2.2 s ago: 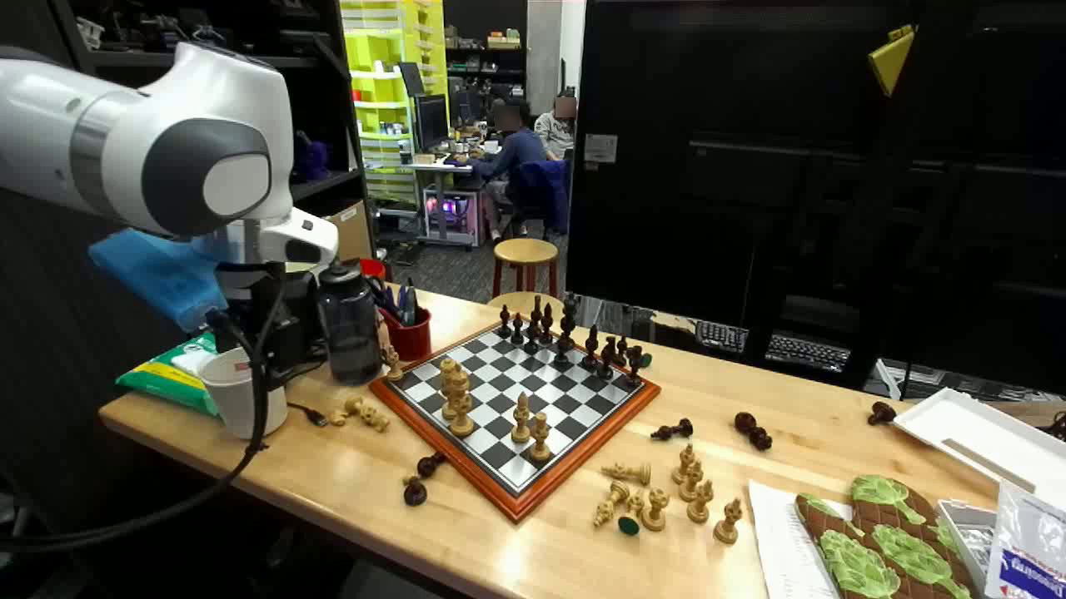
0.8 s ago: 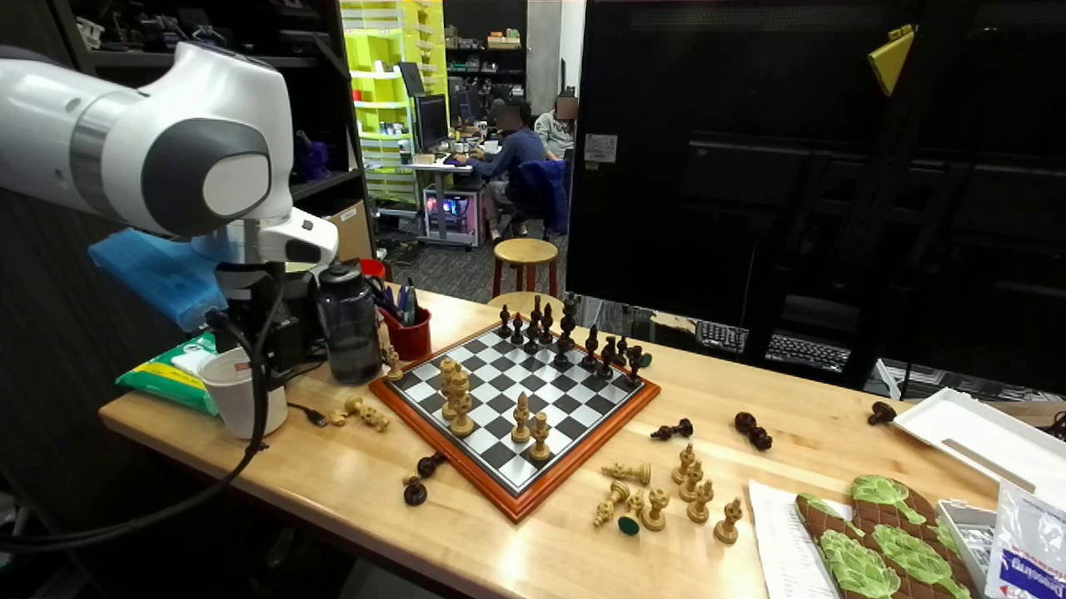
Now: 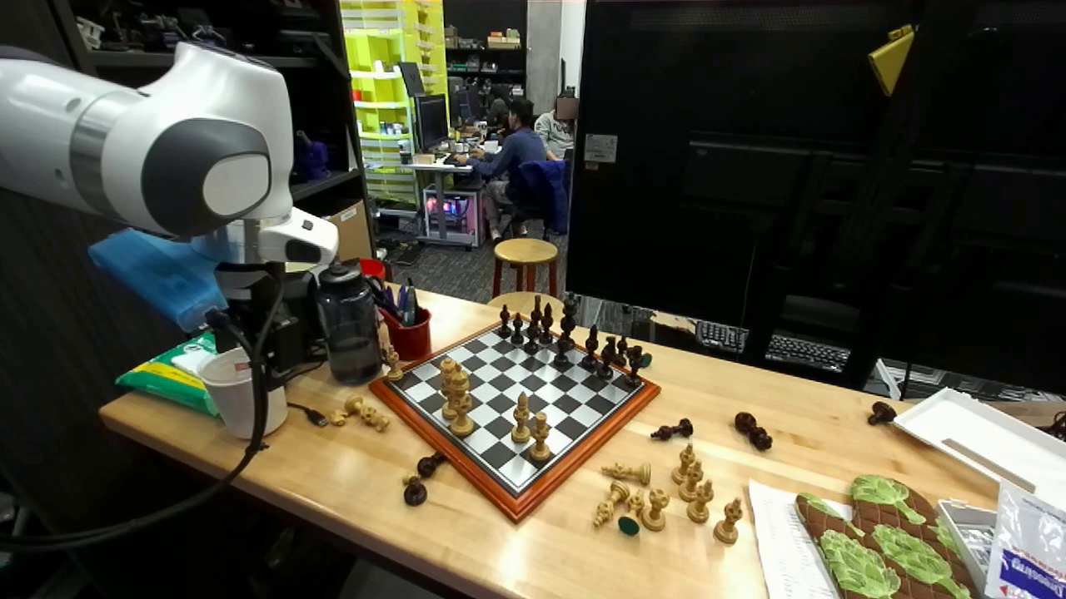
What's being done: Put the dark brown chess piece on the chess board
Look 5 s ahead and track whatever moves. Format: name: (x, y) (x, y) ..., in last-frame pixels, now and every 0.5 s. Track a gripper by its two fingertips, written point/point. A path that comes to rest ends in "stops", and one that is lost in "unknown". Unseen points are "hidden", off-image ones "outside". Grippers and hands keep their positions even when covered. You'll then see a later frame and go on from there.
gripper: (277, 387)/(231, 353) (277, 387)/(231, 353) (277, 387)/(231, 353) (277, 387)/(231, 353) (277, 387)/(231, 353) (341, 350)/(293, 319) (476, 308)/(424, 286) (567, 295)/(517, 276) (568, 297)/(518, 278) (627, 324)/(584, 295) (657, 354)/(621, 320)

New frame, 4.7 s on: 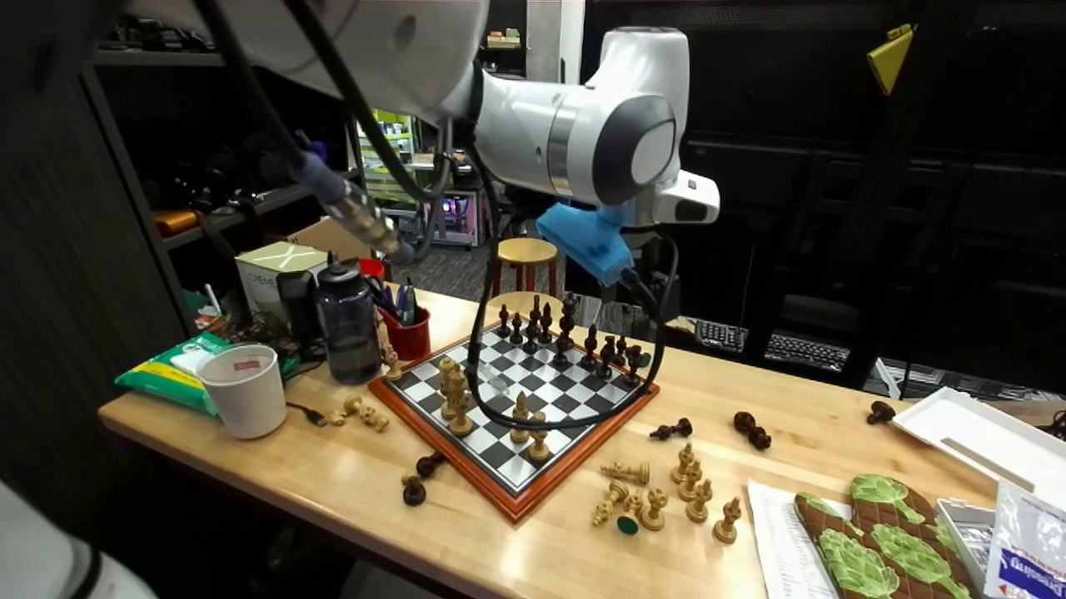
dark brown chess pawn: (673, 429) (673, 429) (673, 429) (673, 429) (673, 429) (673, 429) (672, 429) (671, 428) (670, 428) (645, 396) (593, 363)
gripper: (650, 339)/(611, 306) (657, 352)/(620, 318) (659, 372)/(625, 335) (670, 410)/(640, 370) (676, 433)/(648, 393) (673, 447)/(646, 406) (671, 444)/(649, 411) (659, 436)/(653, 426) (657, 434)/(651, 424) (639, 408)/(633, 399) (591, 368)/(586, 358)

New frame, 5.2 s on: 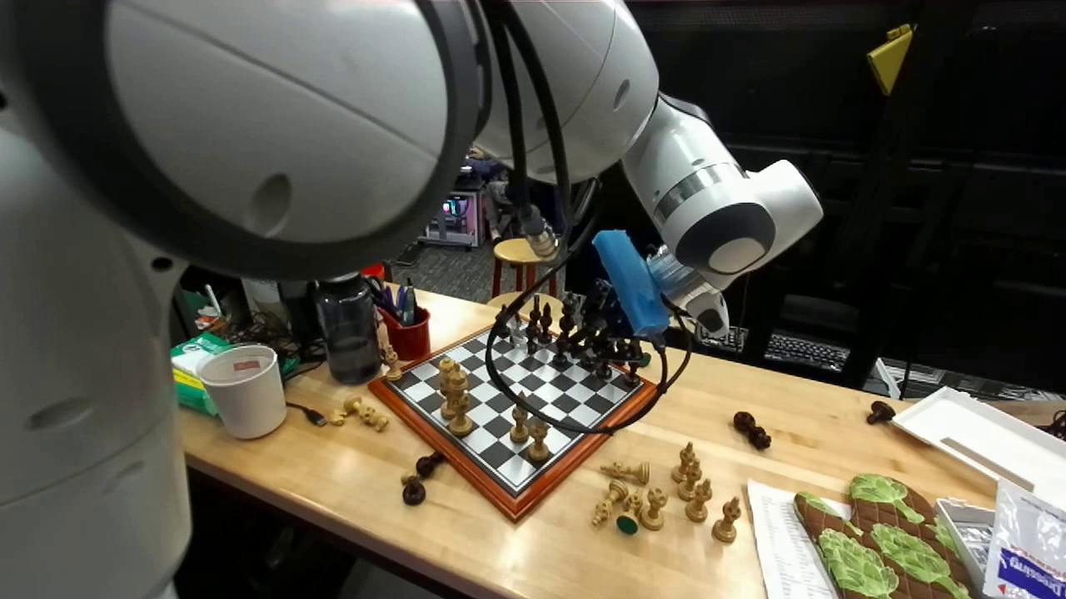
dark brown chess pawn: (570, 349) (549, 343) (538, 348) (547, 366) (556, 383) (568, 384) (574, 389) (573, 399) (573, 399) hidden hidden
gripper: (573, 358)/(569, 347) (547, 355)/(545, 342) (541, 369)/(541, 357) (537, 379)/(537, 368) (546, 384)/(546, 372) (557, 386)/(556, 375) (561, 393)/(560, 382) (559, 397)/(559, 387) (559, 397)/(558, 387) (561, 385)/(561, 374) (561, 386)/(561, 376)

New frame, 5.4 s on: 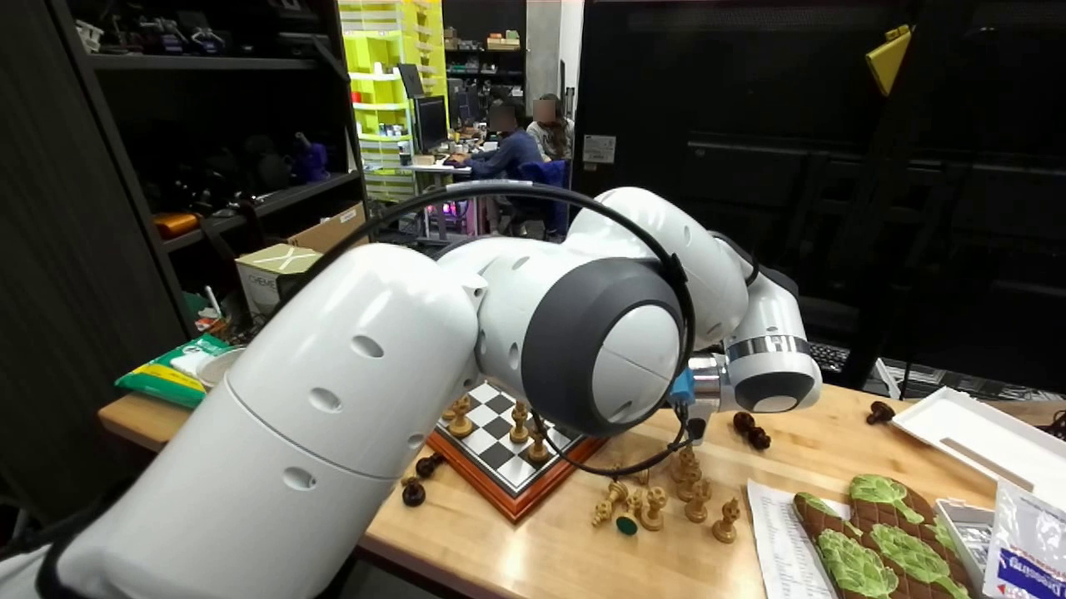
gripper: (558, 391)/(559, 380) (560, 396)/(561, 373) (574, 403)/(573, 358) (595, 403)/(582, 358) (615, 381)/(585, 342) (622, 375)/(587, 338) (626, 379)/(589, 344) (625, 388)/(586, 355) (616, 384)/(576, 353) (609, 396)/(567, 367) (608, 398)/(565, 369)

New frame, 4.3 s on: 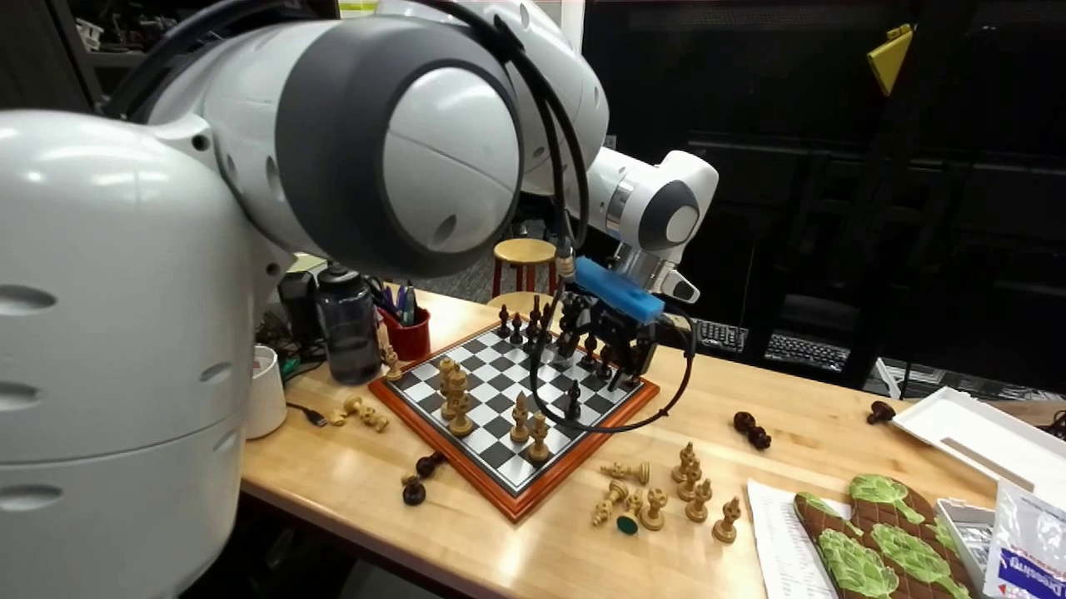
dark brown chess pawn: (573, 401) (573, 401) (573, 401) (573, 401) (573, 401) (573, 401) (572, 402) (570, 402) (564, 391) (554, 370) (542, 354)
gripper: (609, 391)/(567, 360) (608, 397)/(565, 368) (605, 404)/(563, 375) (598, 419)/(557, 390) (601, 417)/(558, 392) (598, 421)/(555, 397) (582, 421)/(560, 409) (572, 417)/(561, 412) (567, 408)/(556, 403) (558, 386)/(547, 382) (545, 370)/(534, 367)

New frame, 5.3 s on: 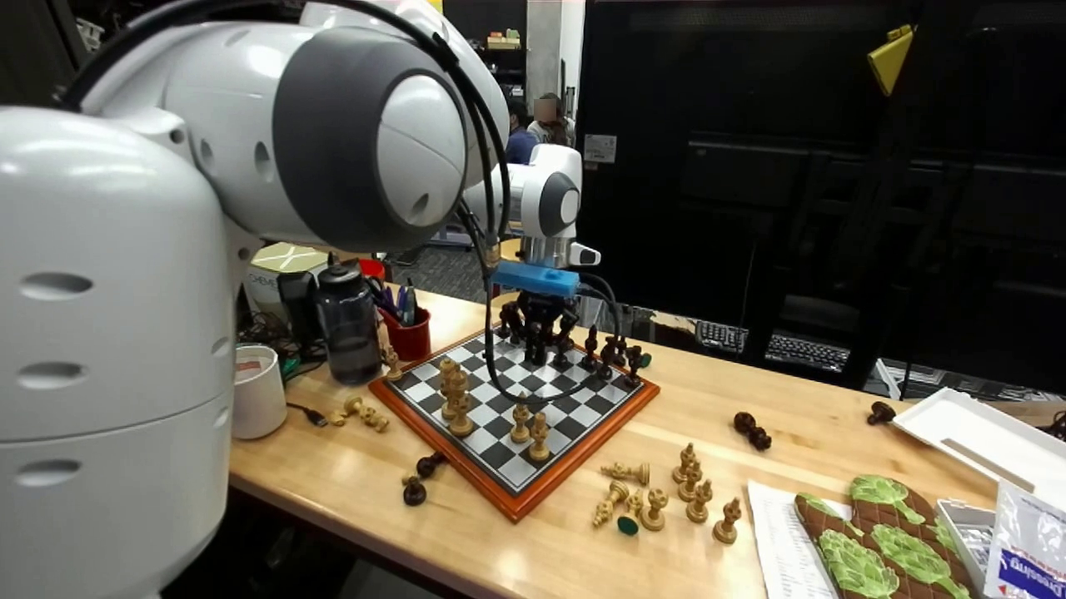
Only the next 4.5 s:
gripper: (541, 365)/(530, 362) (540, 359)/(529, 357) (542, 357)/(531, 354) (543, 360)/(532, 358) (544, 359)/(533, 357) (547, 356)/(537, 354) (548, 351)/(537, 348) stops

